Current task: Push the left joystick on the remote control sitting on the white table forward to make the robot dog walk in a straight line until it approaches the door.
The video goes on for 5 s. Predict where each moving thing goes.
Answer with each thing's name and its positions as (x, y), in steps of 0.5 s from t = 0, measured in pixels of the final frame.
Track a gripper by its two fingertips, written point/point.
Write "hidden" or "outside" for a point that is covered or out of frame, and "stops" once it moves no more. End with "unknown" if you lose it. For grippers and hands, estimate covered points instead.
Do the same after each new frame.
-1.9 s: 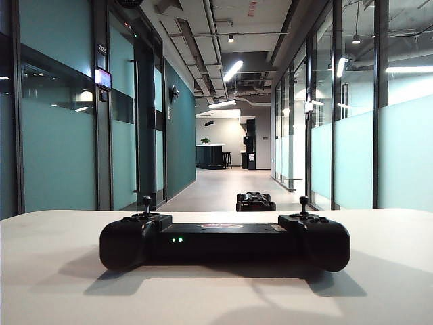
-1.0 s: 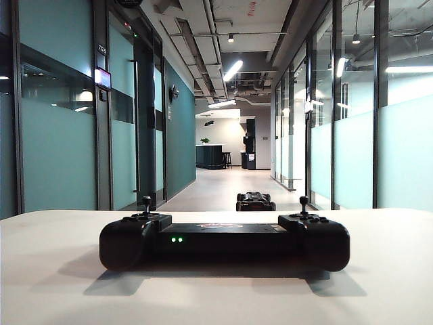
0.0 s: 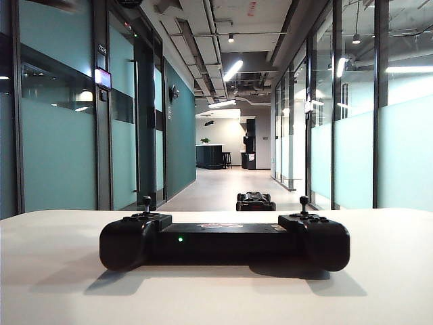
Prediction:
black remote control: (225, 242) (225, 242) (225, 242) (225, 242) (225, 242) (225, 242) (225, 242) (225, 242) (227, 240) (233, 240) (234, 241)
robot's left gripper: (79, 8)/(79, 8) (144, 48)/(144, 48) (145, 48)/(145, 48) (148, 45)/(148, 45) (151, 41)/(151, 41) (152, 40)/(152, 40) (152, 40)/(152, 40) (150, 43)/(150, 43) (137, 124)/(137, 124) (144, 159)/(144, 159) (162, 199)/(162, 199)
robot's right gripper: outside (345, 70)/(345, 70) (288, 143)/(358, 160) (295, 206)/(363, 214) (296, 230)/(359, 234) (282, 243)/(344, 248) (289, 257)/(336, 259) (295, 258)/(339, 262) (299, 259)/(341, 264) (304, 260)/(347, 266) (306, 261)/(349, 266)

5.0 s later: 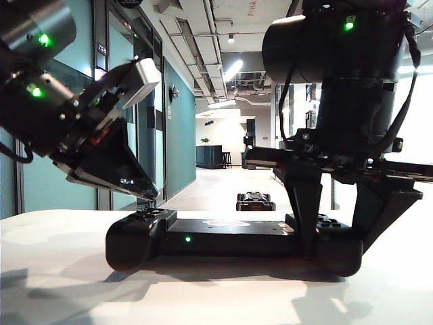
black robot dog: (255, 202) (255, 202) (255, 202) (255, 202) (255, 202) (255, 201) (252, 198) (251, 193) (251, 188) (253, 184) (254, 183)
robot's left gripper: (161, 200)/(161, 200) (165, 190)/(165, 190) (168, 202)/(168, 202) (174, 206)/(174, 206) (176, 211)/(176, 211) (177, 212)/(177, 212) (178, 211)/(178, 211) (178, 211)/(178, 211) (178, 211)/(178, 211) (169, 93)/(169, 93) outside

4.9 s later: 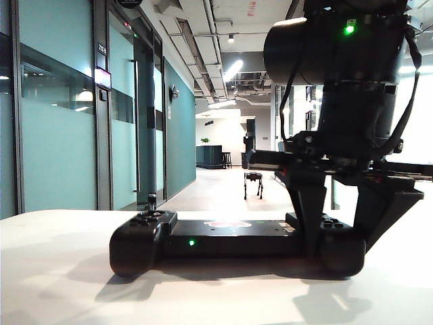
robot's right gripper: (308, 261)/(351, 264) (309, 257)/(361, 258) (312, 173)/(346, 174) (338, 114)/(339, 114) (332, 72)/(332, 72) stops

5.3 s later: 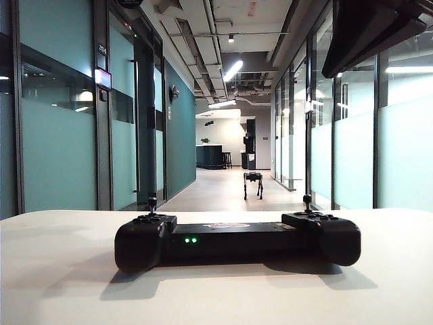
robot's right gripper: (331, 72)/(332, 72) (331, 72)/(332, 72) (331, 72)/(332, 72) (366, 49)/(367, 49) outside outside outside outside outside outside unknown

